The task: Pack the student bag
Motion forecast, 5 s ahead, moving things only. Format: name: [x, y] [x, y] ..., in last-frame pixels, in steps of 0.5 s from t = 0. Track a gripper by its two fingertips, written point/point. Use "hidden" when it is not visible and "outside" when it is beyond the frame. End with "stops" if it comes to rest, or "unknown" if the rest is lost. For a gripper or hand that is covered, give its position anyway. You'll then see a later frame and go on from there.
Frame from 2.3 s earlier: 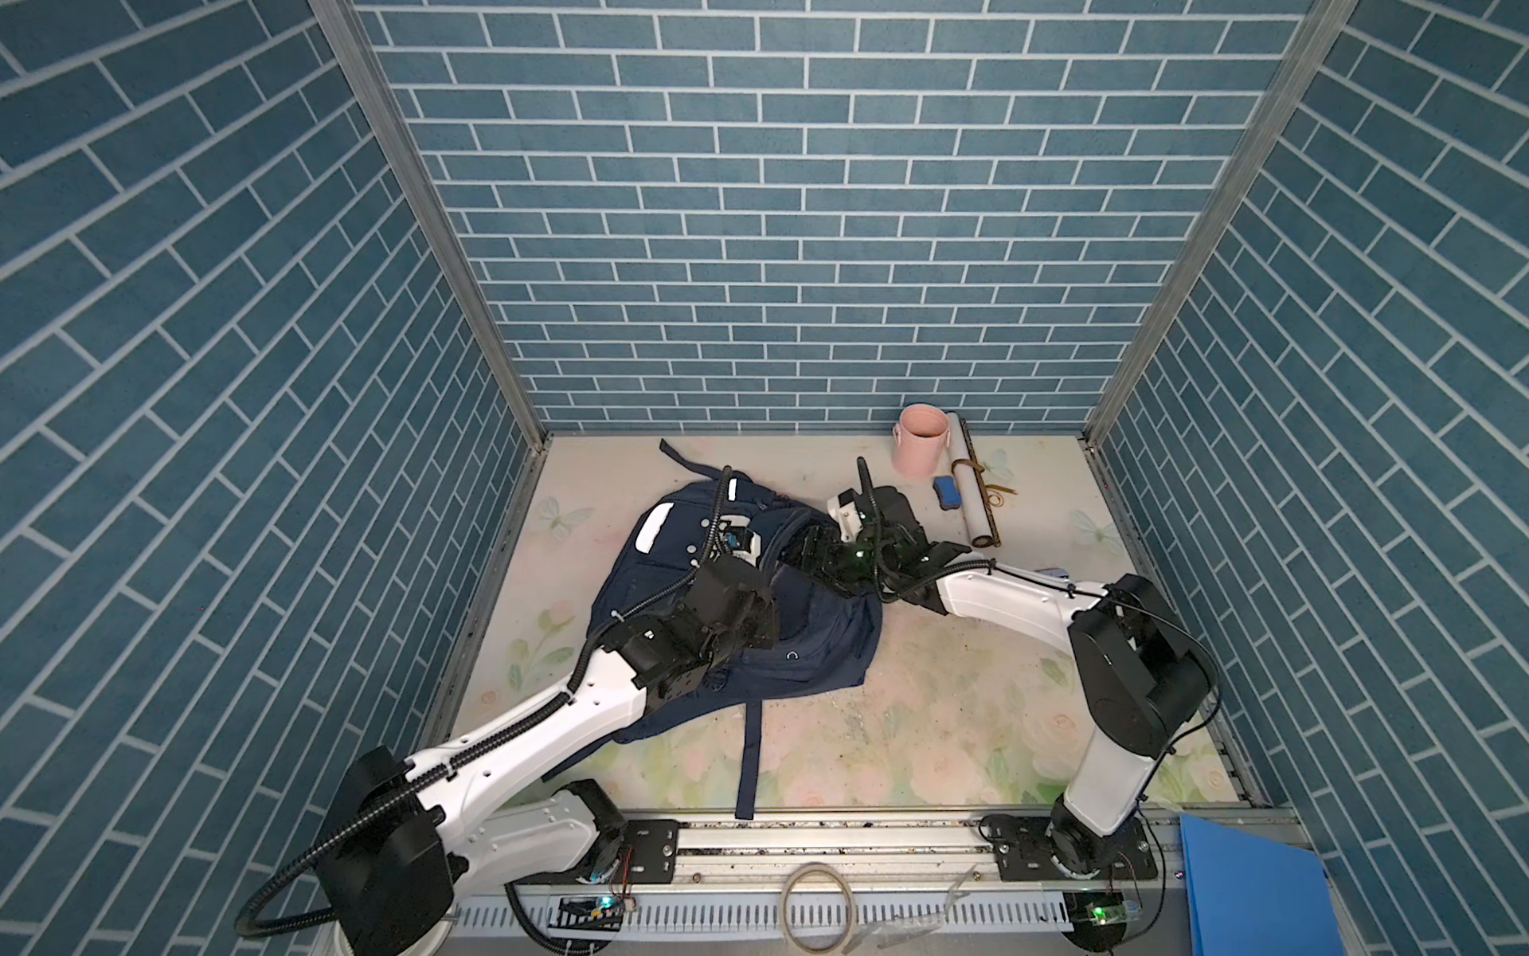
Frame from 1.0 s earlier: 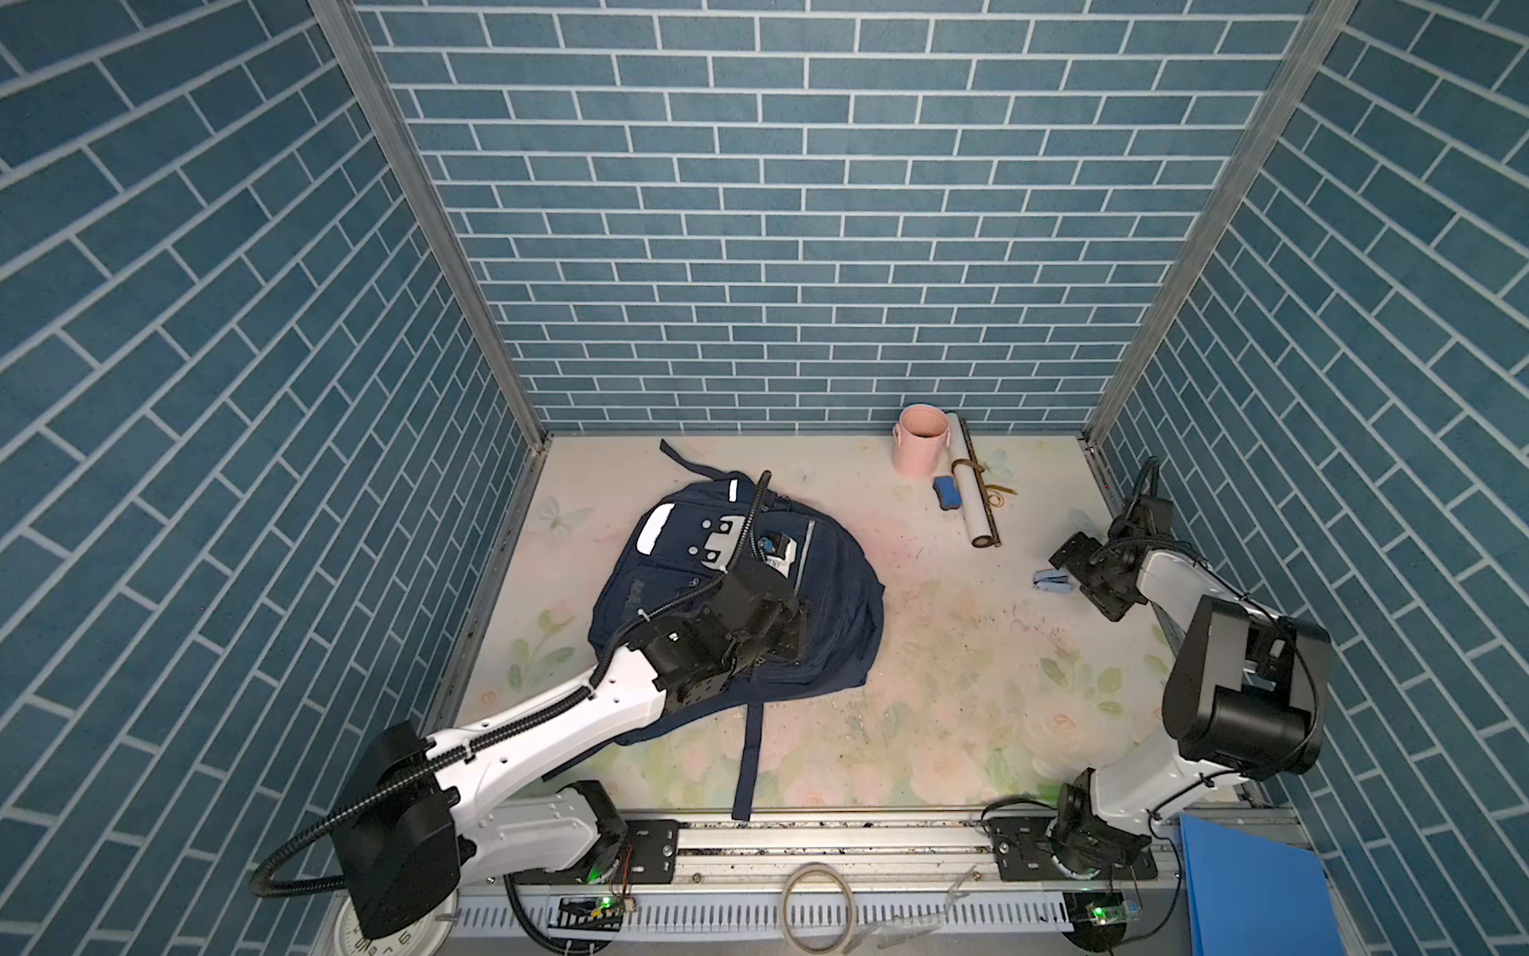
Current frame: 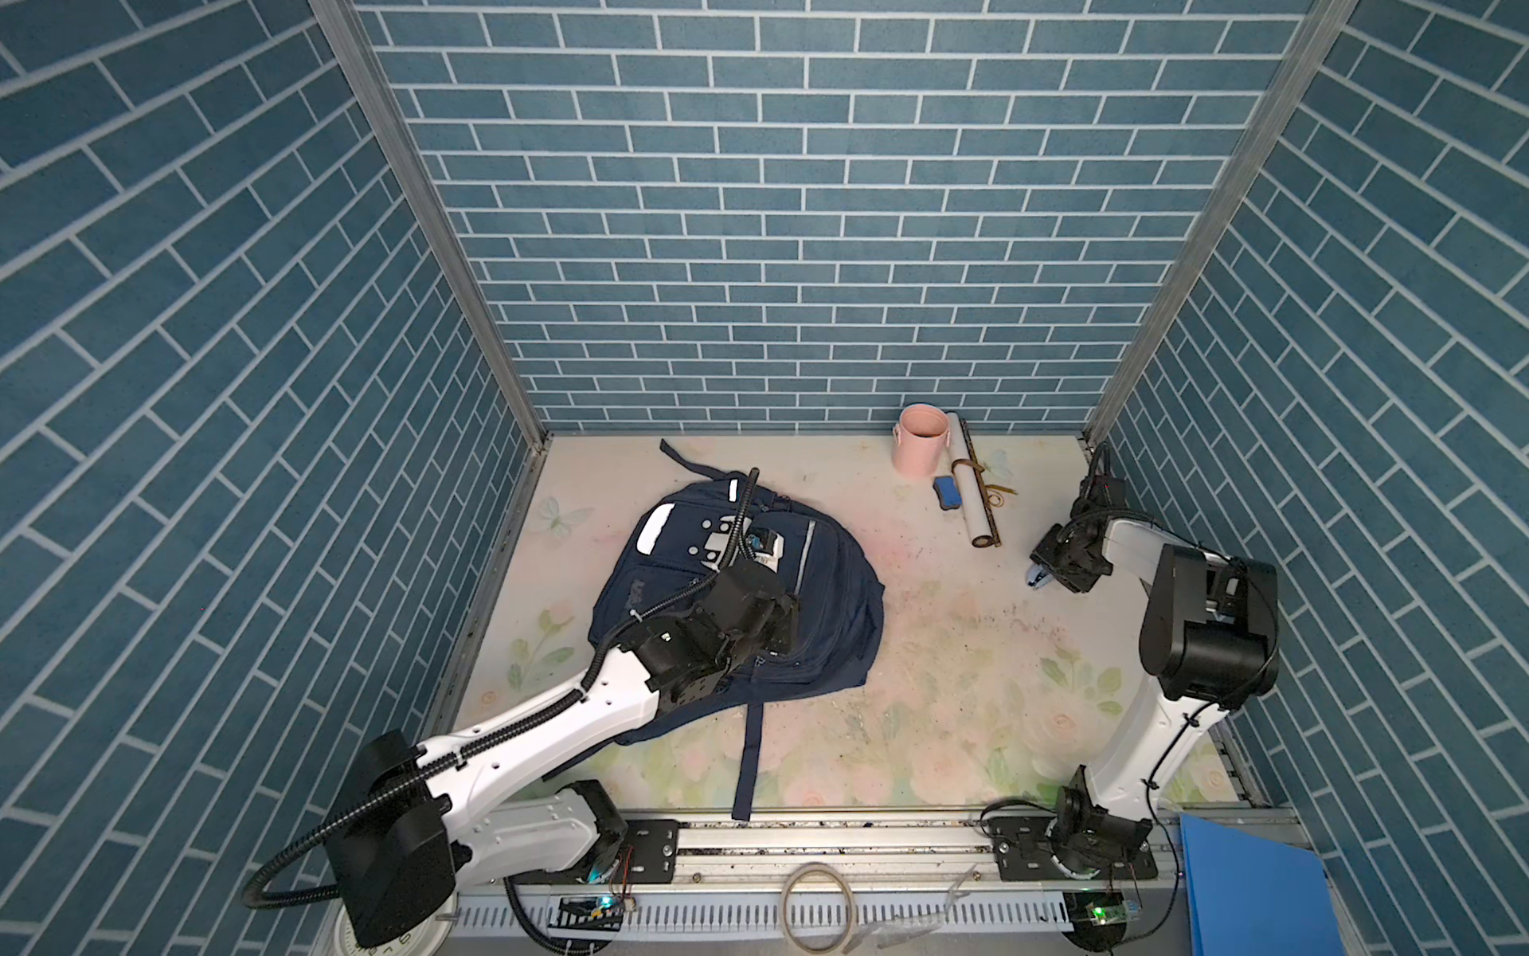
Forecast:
navy blue backpack: [736, 597] [736, 597] [736, 597] [736, 597] [736, 597] [736, 597] [736, 597] [745, 597] [781, 597] stops
small light blue stapler: [1042, 574] [1030, 574] [1032, 576] hidden hidden [851, 566] [805, 578] hidden hidden hidden hidden
left gripper: [786, 612]/[791, 629] [786, 612]/[791, 629] [797, 611]/[799, 629] [847, 609]/[839, 629] [855, 606]/[846, 624] [784, 590]/[788, 602] [772, 589]/[777, 601] [790, 582]/[795, 594] [831, 572]/[831, 584] [819, 617]/[810, 630] [823, 657]/[814, 672]
right gripper: [1035, 559]/[1051, 581] [1015, 566]/[1035, 583] [1019, 571]/[1035, 586] [1013, 571]/[1024, 587] [977, 574]/[986, 591] [846, 550]/[853, 571] [805, 559]/[811, 577] [819, 550]/[823, 568] [901, 556]/[907, 580] [894, 619]/[903, 638] [881, 647]/[888, 658]

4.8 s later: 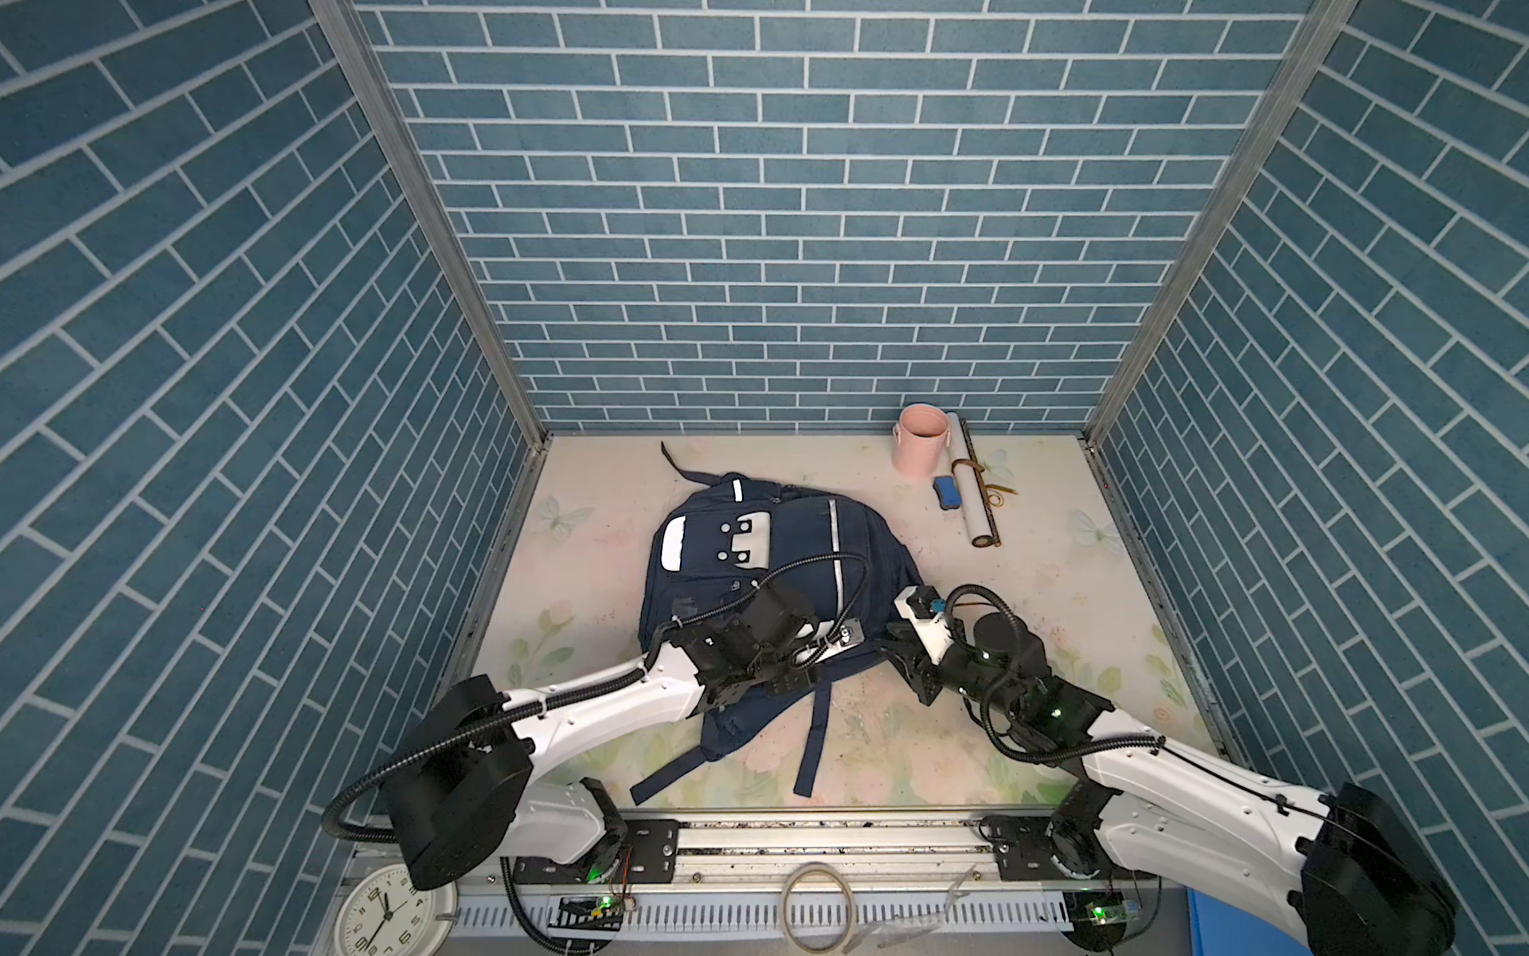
left gripper: [824, 657]/[815, 672] [822, 657]/[812, 672] [820, 651]/[811, 665] [804, 638]/[797, 651] [789, 608]/[785, 624] [782, 606]/[779, 625] [784, 612]/[779, 631] [784, 611]/[780, 630] [786, 606]/[785, 623] [782, 620]/[784, 633] [789, 624]/[792, 636]
right gripper: [884, 641]/[891, 652] [877, 657]/[884, 667] [866, 667]/[873, 676] [852, 664]/[859, 674] [838, 652]/[845, 664] stops

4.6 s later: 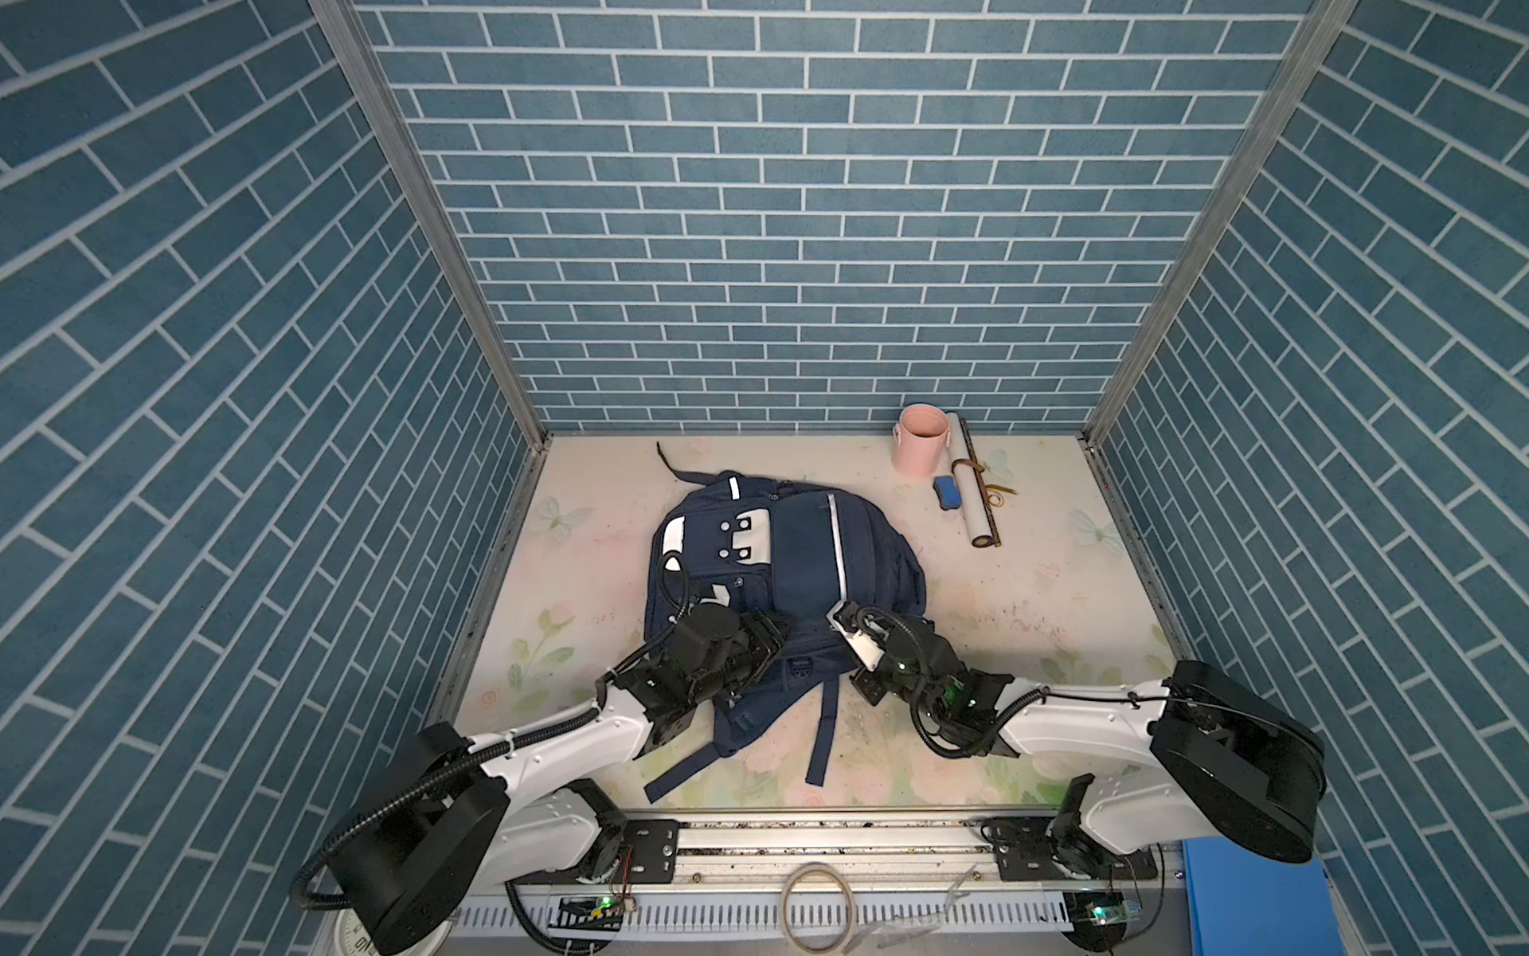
left gripper: [781, 624]/[784, 636] [791, 624]/[794, 636] [798, 622]/[800, 634] [767, 598]/[768, 609] [747, 580]/[748, 593] [767, 625]/[772, 639] [787, 619]/[790, 631] [782, 619]/[785, 631] [743, 602]/[743, 614] [728, 586]/[729, 598] [768, 615]/[770, 629]
right gripper: [843, 655]/[851, 667] [843, 655]/[851, 667] [861, 653]/[868, 665] [862, 645]/[869, 657] [846, 644]/[853, 656] [839, 641]/[846, 653] [843, 639]/[850, 651] [865, 618]/[872, 630] [875, 599]/[882, 611] [843, 622]/[850, 634] [830, 629]/[837, 641]

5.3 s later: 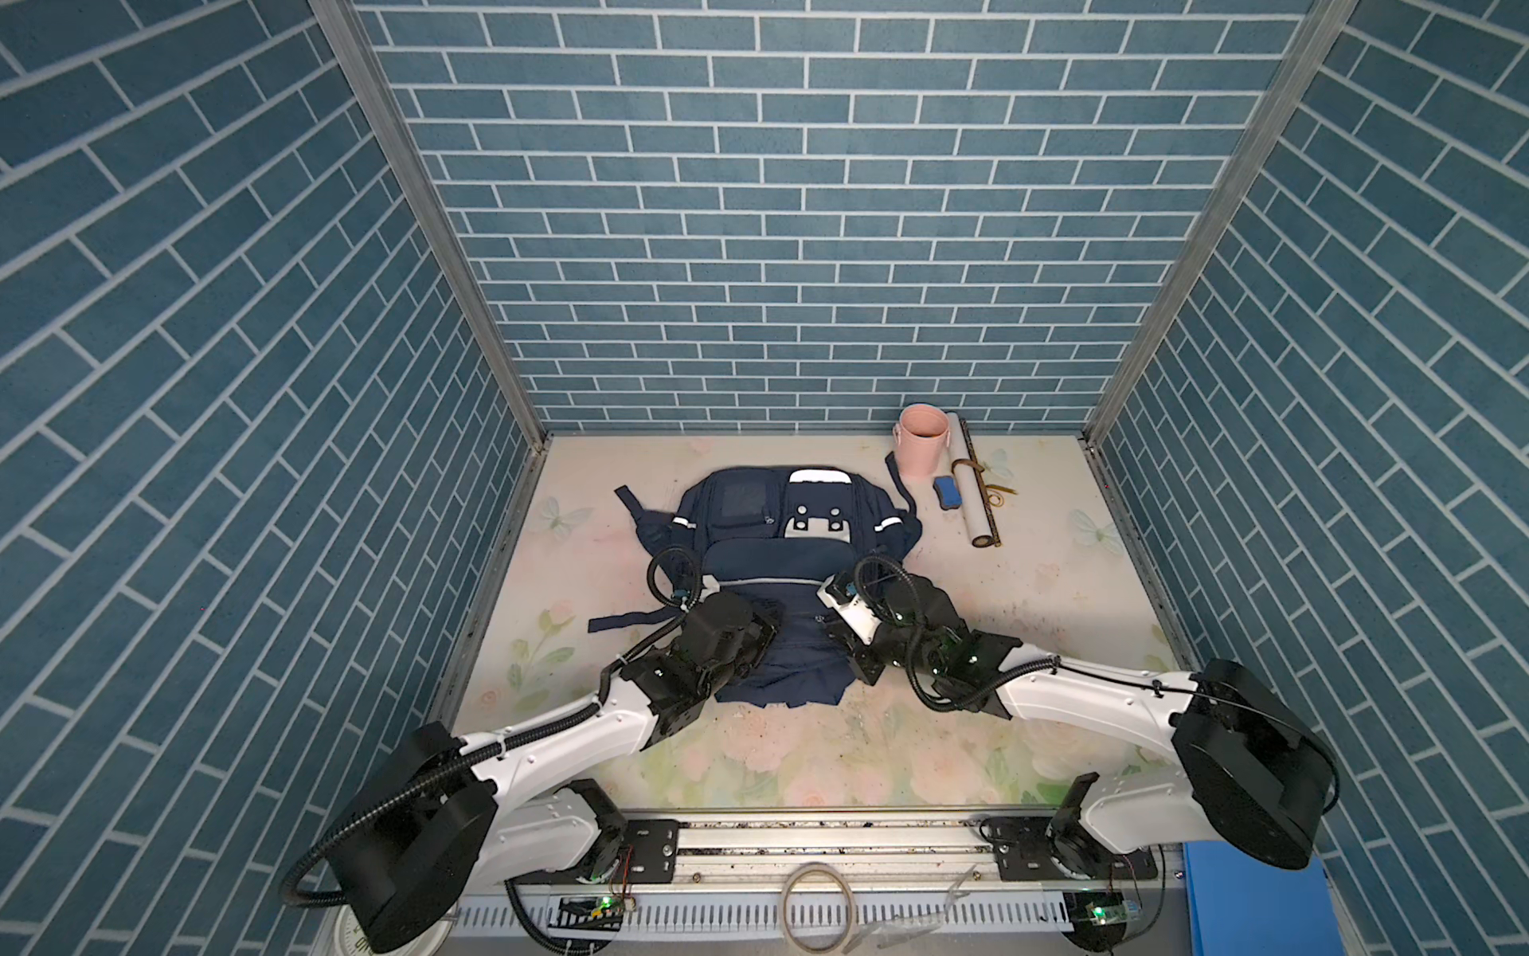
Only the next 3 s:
left gripper: [774, 617]/[776, 629] [759, 622]/[762, 633] [741, 588]/[749, 611] [688, 579]/[701, 613] [643, 591]/[657, 629] [650, 577]/[662, 617] [655, 574]/[664, 614]
right gripper: [831, 629]/[839, 641] [856, 611]/[863, 623] [903, 576]/[913, 602] [982, 573]/[983, 611] [1026, 570]/[1016, 607] [1016, 557]/[1008, 596] [1011, 562]/[1003, 602]

